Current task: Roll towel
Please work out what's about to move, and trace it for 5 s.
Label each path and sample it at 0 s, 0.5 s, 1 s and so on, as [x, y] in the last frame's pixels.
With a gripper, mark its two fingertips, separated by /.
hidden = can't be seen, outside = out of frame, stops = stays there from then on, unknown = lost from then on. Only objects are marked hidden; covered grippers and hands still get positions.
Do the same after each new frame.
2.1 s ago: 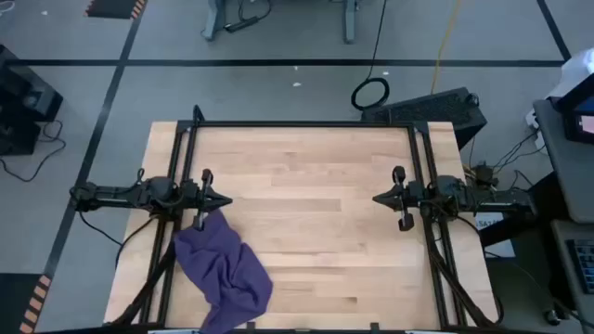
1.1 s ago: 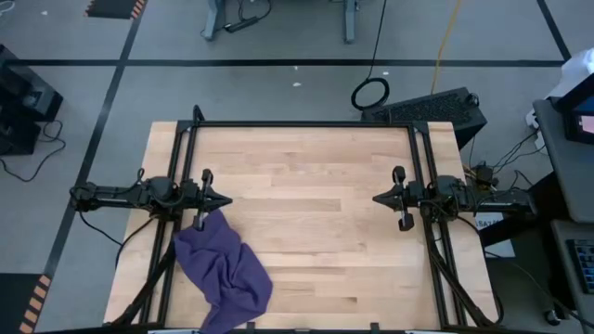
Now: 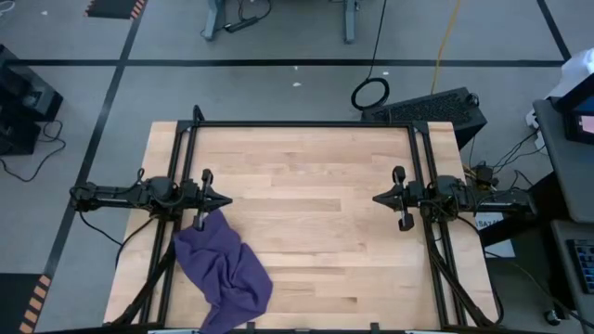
robot's left gripper: [232, 201]/[232, 202] [232, 201]/[232, 202] [232, 201]/[232, 202] [232, 201]/[232, 202] [232, 201]/[232, 202] [233, 200]/[232, 201] [233, 200]/[232, 201] [232, 199]/[232, 200] [223, 188]/[223, 189] [229, 199]/[229, 200] [219, 204]/[221, 210]
robot's right gripper: [373, 199]/[373, 199] [373, 199]/[373, 199] [373, 199]/[373, 199] [373, 198]/[373, 198] [374, 197]/[374, 197] [379, 187]/[379, 187] [376, 176]/[376, 176] [359, 181]/[359, 181] [340, 196]/[340, 196] [320, 215]/[320, 215] [311, 220]/[311, 220]

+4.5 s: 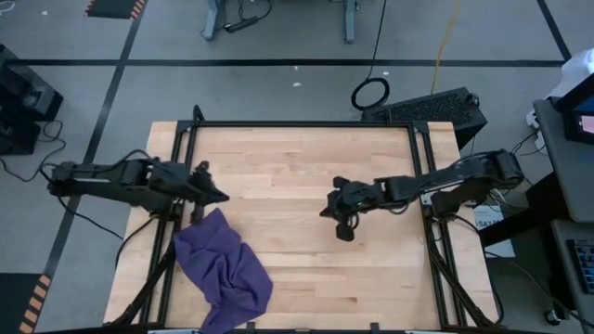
purple towel: [225, 270] [225, 270] [225, 270] [228, 270] [231, 271] [256, 254] [273, 240] [273, 241] [287, 231] [302, 221] [315, 215]
robot's left gripper: [229, 199]/[229, 200] [219, 204]/[221, 210] [211, 205]/[215, 213] [213, 207]/[218, 213] [235, 209]/[236, 209] [268, 187]/[268, 187] [273, 184]/[273, 184] [274, 193]/[274, 193] [277, 185]/[277, 185] [263, 173]/[263, 173] [261, 221]/[261, 221]
robot's right gripper: [320, 215]/[320, 215] [311, 220]/[311, 220] [307, 220]/[307, 220] [304, 219]/[304, 219] [303, 219]/[303, 219] [292, 205]/[292, 204] [295, 224]/[297, 214] [303, 234]/[303, 233] [323, 202]/[323, 202] [357, 166]/[357, 165] [334, 233]/[334, 233]

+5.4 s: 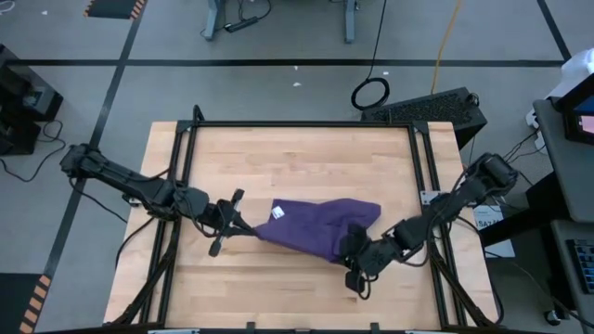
purple towel: [319, 226] [319, 235] [319, 236] [319, 236] [320, 236] [320, 237] [320, 237] [320, 237] [324, 221] [305, 159] [310, 142]
robot's left gripper: [257, 235]/[257, 235] [263, 248]/[263, 248] [264, 250]/[264, 250] [265, 249]/[264, 249] [267, 249]/[267, 250] [267, 249]/[267, 250] [267, 249]/[267, 250] [268, 249]/[267, 249] [268, 192]/[268, 192] [239, 106]/[239, 106] [251, 128]/[251, 128]
robot's right gripper: [333, 263]/[333, 263] [346, 282]/[346, 276] [373, 275]/[375, 265] [357, 267]/[359, 257] [345, 267]/[347, 257] [370, 256]/[372, 247] [366, 257]/[367, 248] [365, 253]/[365, 252] [365, 210]/[365, 210] [399, 114]/[399, 114] [380, 142]/[380, 142]

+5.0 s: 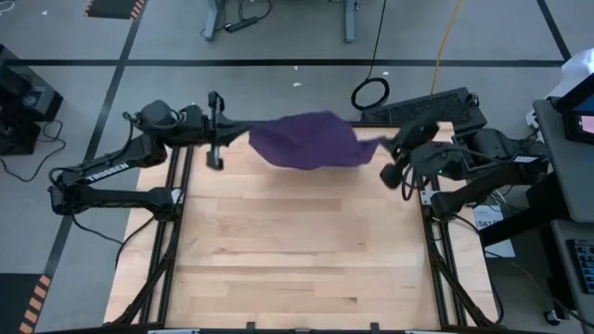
purple towel: [310, 142] [304, 190] [300, 230] [298, 232] [297, 235] [300, 228] [302, 224] [302, 223] [304, 221] [306, 219] [308, 217]
robot's left gripper: [251, 128]/[251, 128] [243, 209]/[242, 210] [240, 244]/[239, 244] [243, 255]/[243, 256] [246, 252]/[245, 252] [241, 226]/[241, 226] [244, 240]/[244, 240] [240, 255]/[240, 255] [235, 232]/[235, 233] [236, 224]/[236, 224] [240, 217]/[241, 218]
robot's right gripper: [380, 142]/[380, 142] [369, 208]/[369, 208] [370, 253]/[371, 253] [368, 275]/[368, 275] [360, 238]/[360, 238] [368, 208]/[368, 208] [368, 206]/[368, 206] [371, 213]/[371, 213] [369, 194]/[369, 194] [368, 187]/[368, 187] [364, 185]/[364, 185]

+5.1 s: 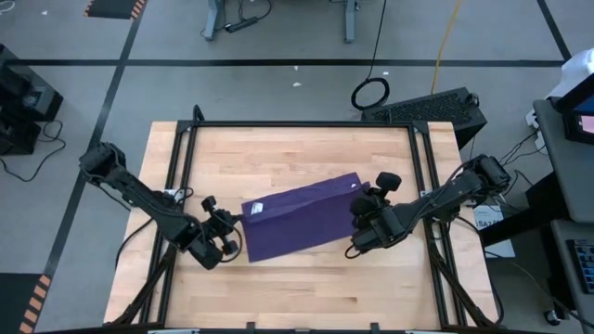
purple towel: [308, 217] [308, 217] [311, 216] [311, 216] [314, 215] [317, 213] [319, 212] [319, 212] [316, 214] [312, 218] [307, 221]
robot's left gripper: [241, 217]/[241, 217] [242, 210]/[244, 212] [239, 203]/[245, 214] [241, 205]/[246, 214] [248, 212]/[252, 222] [248, 213]/[252, 222] [250, 216]/[254, 225] [274, 228]/[276, 238] [267, 232]/[268, 236] [255, 222]/[256, 226] [244, 217]/[245, 220]
robot's right gripper: [364, 185]/[364, 185] [363, 186]/[363, 186] [363, 187]/[363, 187] [363, 186]/[363, 186] [364, 180]/[364, 180] [368, 175]/[370, 173] [371, 181]/[379, 173] [342, 214]/[347, 209] [347, 199]/[347, 199] [334, 204]/[334, 204] [334, 207]/[334, 207]

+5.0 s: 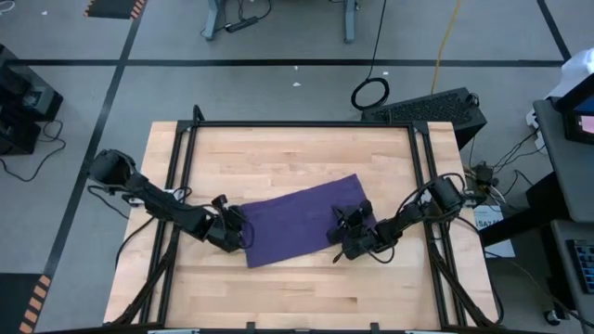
purple towel: [307, 221] [306, 222] [304, 224] [303, 224] [300, 225] [295, 225] [291, 223] stops
robot's left gripper: [244, 217]/[245, 220] [239, 223]/[240, 227] [242, 215]/[244, 218] [241, 215]/[242, 218] [262, 240]/[263, 244] [249, 244]/[249, 248] [242, 229]/[242, 233] [236, 225]/[237, 228] [236, 200]/[238, 203] [251, 205]/[252, 209] [243, 234]/[244, 238]
robot's right gripper: [334, 207]/[334, 207] [334, 207]/[334, 207] [329, 203]/[329, 203] [334, 207]/[334, 207] [330, 214]/[330, 214] [330, 235]/[330, 235] [318, 239]/[318, 239] [323, 240]/[323, 240] [318, 254]/[318, 254] [306, 253]/[306, 253] [320, 239]/[320, 239]

